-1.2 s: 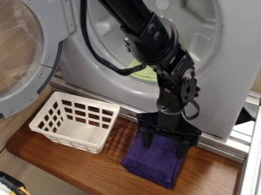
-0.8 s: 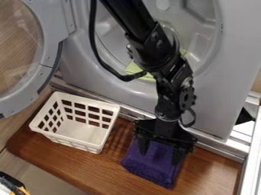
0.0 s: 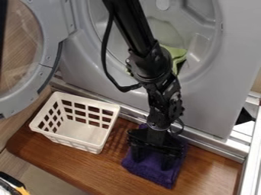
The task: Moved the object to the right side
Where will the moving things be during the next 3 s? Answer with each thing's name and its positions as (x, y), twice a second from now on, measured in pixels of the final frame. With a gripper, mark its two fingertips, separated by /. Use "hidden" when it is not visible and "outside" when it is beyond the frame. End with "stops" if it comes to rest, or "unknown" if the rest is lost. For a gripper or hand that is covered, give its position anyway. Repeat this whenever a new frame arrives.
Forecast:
purple folded towel: (156, 156) (163, 157) (184, 163) (200, 169) stops
black robot gripper: (137, 162)/(165, 170) (144, 163)/(172, 172) (166, 169)/(195, 182) (184, 174)/(213, 191) (185, 172)/(214, 188) (186, 164)/(218, 181) (188, 156)/(222, 174)

